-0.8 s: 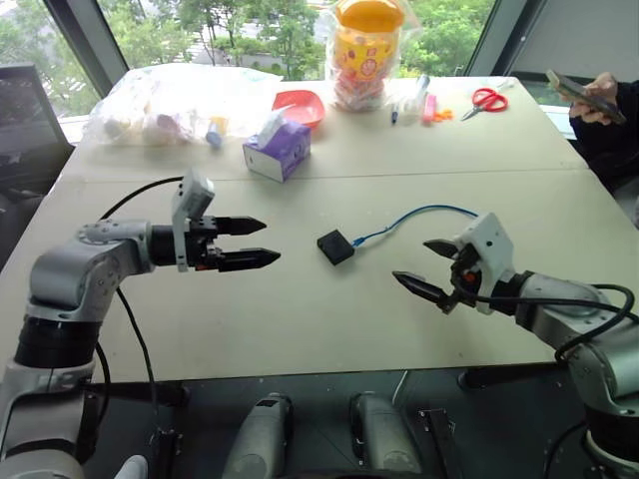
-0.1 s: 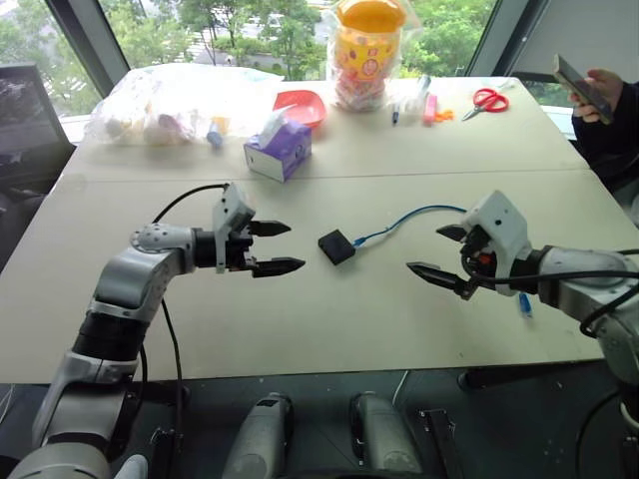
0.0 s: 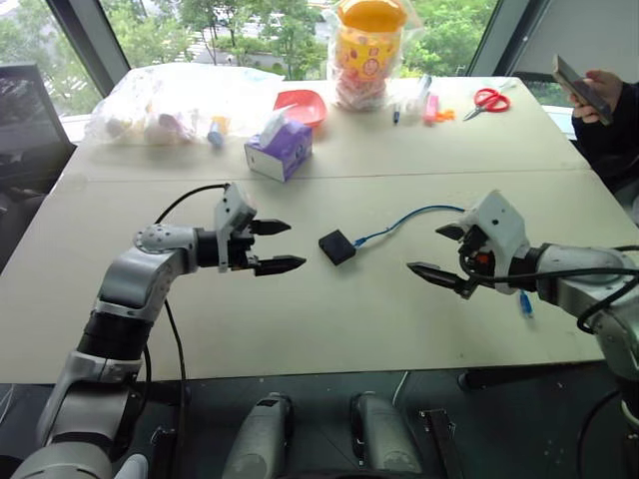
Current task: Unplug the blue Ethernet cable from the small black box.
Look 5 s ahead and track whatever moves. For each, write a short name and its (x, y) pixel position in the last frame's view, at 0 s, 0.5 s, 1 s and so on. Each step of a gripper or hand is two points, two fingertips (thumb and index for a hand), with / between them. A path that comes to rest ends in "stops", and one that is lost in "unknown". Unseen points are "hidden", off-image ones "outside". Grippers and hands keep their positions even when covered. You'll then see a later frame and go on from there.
small black box: (335, 247) (335, 247) (335, 244) (330, 229) (326, 214) (324, 212) (321, 218) (317, 223) (317, 227) stops
blue Ethernet cable: (459, 224) (459, 224) (459, 225) (458, 232) (458, 240) (457, 243) stops
left gripper: (292, 227)/(307, 260) (281, 229)/(300, 262) (277, 227)/(297, 259) (292, 216)/(310, 244) (307, 205)/(322, 229) (321, 204)/(329, 223) (330, 211)/(329, 225) (325, 216)/(323, 230) (325, 220)/(323, 234) stops
right gripper: (434, 231)/(405, 264) (384, 231)/(371, 261) (350, 232)/(348, 257) (345, 224)/(343, 242) (340, 217)/(339, 227) (339, 213)/(337, 227) (343, 215)/(338, 244) (342, 227)/(333, 256) (336, 235)/(329, 249) (336, 238)/(330, 250) (334, 241)/(329, 254)
human hand: (584, 81)/(569, 95) (582, 79)/(566, 92) (576, 77)/(561, 91) (572, 78)/(558, 93) (569, 79)/(555, 95) (569, 76)/(553, 92) (569, 73)/(552, 88) (571, 78)/(555, 95) (577, 89)/(562, 107) (582, 98)/(568, 118) (582, 100)/(567, 121)

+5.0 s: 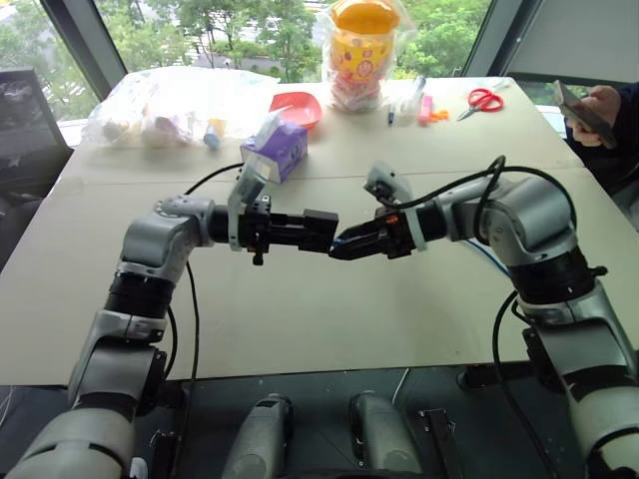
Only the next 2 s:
small black box: (318, 232) (316, 239) (303, 246) (322, 241) (337, 237)
blue Ethernet cable: (455, 245) (454, 249) (479, 254) (504, 243) (508, 241)
left gripper: (326, 225)/(324, 238) (326, 233)/(323, 246) (312, 240)/(309, 253) (327, 235)/(328, 249) (338, 231)/(343, 243)
right gripper: (334, 241)/(329, 254) (335, 249)/(329, 259) (368, 244)/(364, 253) (393, 210)/(392, 218) (413, 203)/(426, 221)

